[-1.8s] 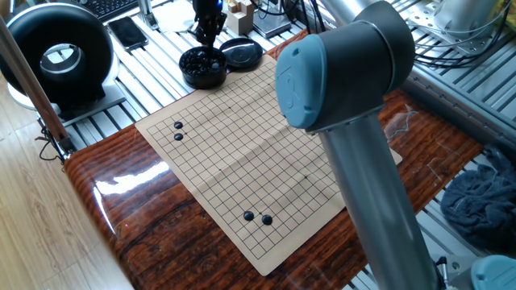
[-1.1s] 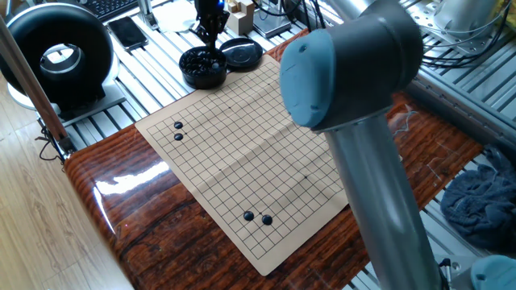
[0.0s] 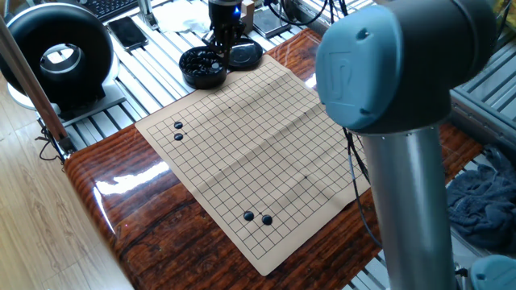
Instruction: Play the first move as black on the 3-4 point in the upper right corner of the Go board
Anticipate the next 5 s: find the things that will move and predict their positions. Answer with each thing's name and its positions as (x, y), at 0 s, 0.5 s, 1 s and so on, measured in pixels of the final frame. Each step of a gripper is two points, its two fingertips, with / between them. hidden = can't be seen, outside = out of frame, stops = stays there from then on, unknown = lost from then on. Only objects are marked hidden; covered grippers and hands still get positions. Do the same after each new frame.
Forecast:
black Go stone: (226, 68) (227, 66) (234, 69) (249, 78) (256, 81) (258, 79) (262, 79) (279, 89) (290, 99) (294, 98) (296, 96)
gripper: (223, 63)/(224, 63) (225, 60)/(226, 60) (228, 62)/(229, 62) (243, 75)/(243, 74) (253, 81)/(254, 81) (255, 78)/(255, 77) (255, 76)/(256, 76) (273, 86)/(273, 85) (289, 100)/(289, 100) (294, 100)/(294, 100) (293, 95)/(294, 95)

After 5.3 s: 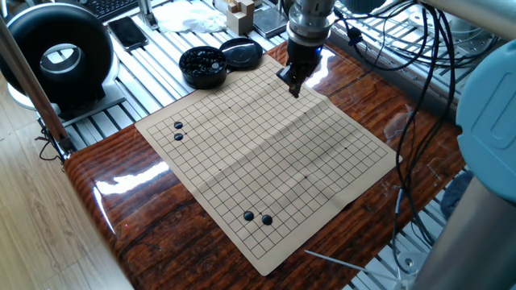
black Go stone: (295, 94) (293, 94) (305, 101) (314, 115) (326, 131) (339, 133) (340, 132) (339, 133) (340, 138) (342, 141) (344, 143)
gripper: (293, 93)/(293, 93) (291, 93)/(291, 92) (302, 98)/(302, 98) (311, 112)/(312, 111) (321, 128)/(322, 127) (336, 135)/(336, 135) (341, 129)/(341, 129) (335, 129)/(335, 129) (337, 134)/(338, 134) (341, 136)/(341, 136) (342, 140)/(343, 140)

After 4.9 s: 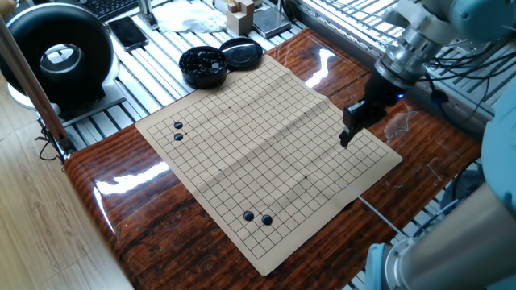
black Go stone: (344, 143) (346, 147) (348, 150) (354, 150) (356, 149) (355, 150) (352, 153) stops
gripper: (343, 140)/(343, 140) (345, 145)/(346, 145) (347, 147)/(347, 147) (353, 146)/(353, 146) (354, 146)/(354, 146) (352, 147)/(353, 147) (349, 150)/(349, 150) (350, 151)/(350, 151) (352, 152)/(353, 152) (351, 153)/(356, 152) (351, 153)/(359, 152)

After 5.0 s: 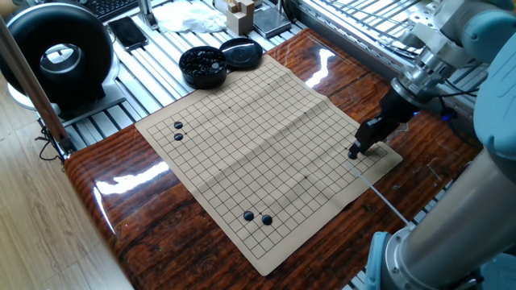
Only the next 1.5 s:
gripper: (351, 153)/(359, 152) (353, 153)/(361, 152) (358, 148)/(361, 148) (354, 139)/(355, 139)

